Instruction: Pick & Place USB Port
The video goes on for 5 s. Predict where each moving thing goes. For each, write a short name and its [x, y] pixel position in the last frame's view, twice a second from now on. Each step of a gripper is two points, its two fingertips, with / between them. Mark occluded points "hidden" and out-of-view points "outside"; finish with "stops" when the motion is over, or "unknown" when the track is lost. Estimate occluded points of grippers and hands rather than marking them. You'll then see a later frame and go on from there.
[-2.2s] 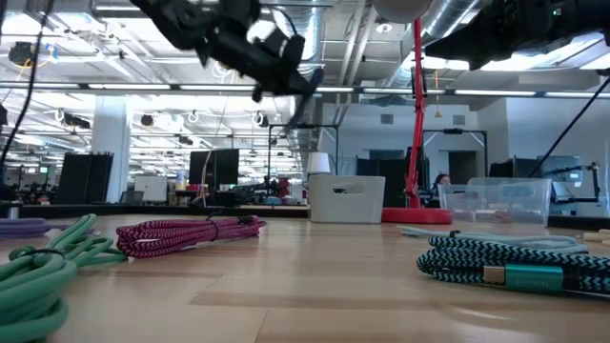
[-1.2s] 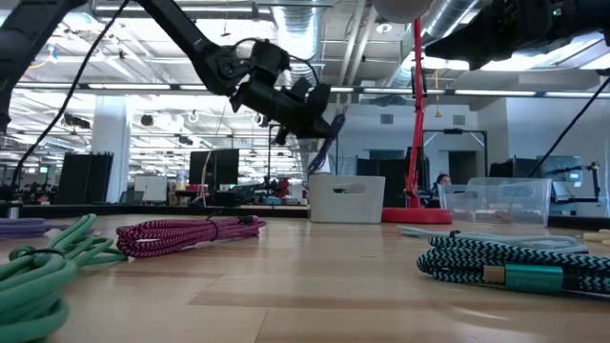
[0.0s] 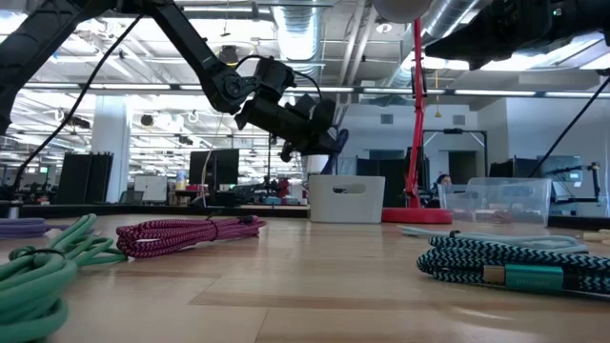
dark purple coiled cable: [334, 158] [342, 180] [348, 193] stops
robot's left gripper: [338, 150]/[340, 148] [335, 151]/[340, 148] [338, 138]/[343, 134] [293, 89]/[293, 87] [215, 94]/[215, 92] [171, 116]/[171, 114] [99, 155]/[99, 153] outside/[1, 218] [21, 222]/[33, 205] [35, 226]/[48, 209] [20, 239]/[30, 224]

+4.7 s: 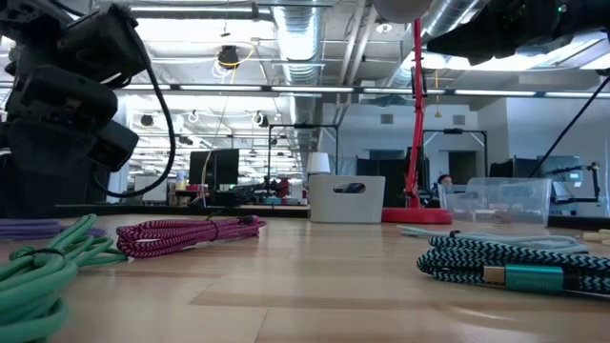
lavender coiled cable: [31, 230] [30, 229] [51, 218] [147, 175] [250, 106] [292, 91] [323, 87] [329, 85] [329, 85] [331, 83] [333, 81]
robot's left gripper: [23, 234]/[37, 216] [21, 236]/[25, 231] [59, 230]/[59, 229] [196, 144]/[196, 143] [270, 50]/[270, 49] [284, 60]/[284, 60] [321, 53]/[321, 53] [322, 52]/[322, 51] [321, 53]/[321, 52] [323, 50]/[323, 50] [324, 48]/[325, 47]
robot's right gripper: [429, 48]/[429, 48] [429, 48]/[429, 48] [429, 48]/[429, 48] [429, 48]/[429, 48] [418, 59]/[417, 59] [391, 67]/[394, 71] [379, 81]/[382, 84] [343, 91]/[347, 96] [328, 85]/[331, 89] [330, 91]/[334, 95] [331, 96]/[337, 100]

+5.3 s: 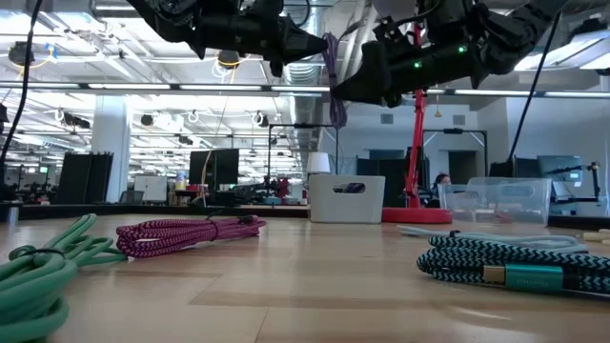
lavender coiled cable: [335, 80] [341, 78] [377, 91] [437, 122] [483, 148] [502, 179] [499, 207] stops
robot's left gripper: [326, 44]/[326, 44] [326, 43]/[327, 41] [287, 29]/[287, 27] [252, 26]/[252, 23] stops
robot's right gripper: [333, 95]/[336, 97] [334, 94]/[335, 95] [381, 103]/[381, 103] [442, 132]/[442, 132] [488, 151]/[488, 151] [506, 169]/[507, 169] [501, 169]/[508, 166] [450, 145]/[454, 148] [452, 144]/[454, 152] [447, 162]/[452, 170] [431, 192]/[437, 199]

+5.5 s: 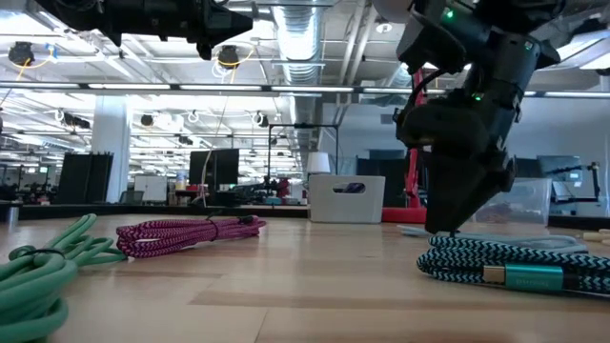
pale blue coiled cable: [496, 241] [495, 209] [495, 177] [494, 145] [497, 133] [496, 152] [494, 176] [492, 188] [492, 191] [495, 201] [496, 203]
robot's right gripper: [431, 232]/[442, 235] [437, 242]/[438, 242] [436, 168]/[436, 168] [462, 123]/[462, 123] [476, 113]/[476, 113] [470, 130]/[470, 130] [470, 159]/[470, 159] [473, 171]/[473, 171] [473, 172]/[475, 171] [480, 152]/[482, 152] [505, 142]/[506, 142]

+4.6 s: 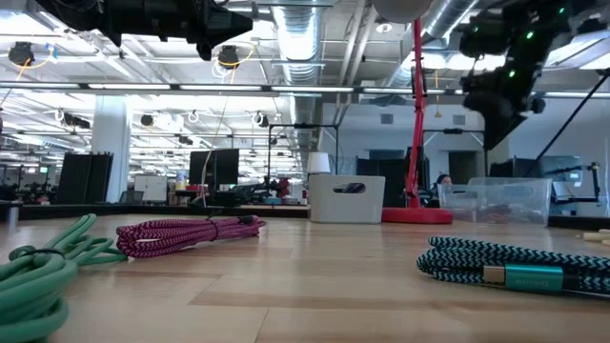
robot's right gripper: [486, 147]/[488, 147] [513, 143]/[514, 143] [576, 147]/[577, 148] outside outside outside outside outside outside outside outside

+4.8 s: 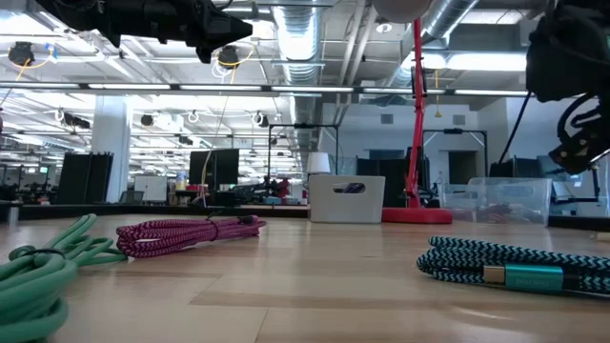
white coiled cable: [606, 237] hidden hidden hidden hidden hidden [527, 142] [498, 147] [488, 169] [482, 190] [478, 195]
robot's right gripper: outside outside outside outside outside [552, 120]/[552, 120] [509, 109]/[509, 109] [478, 118]/[478, 118] [479, 147]/[479, 147] [472, 173]/[472, 173] [470, 176]/[470, 176]

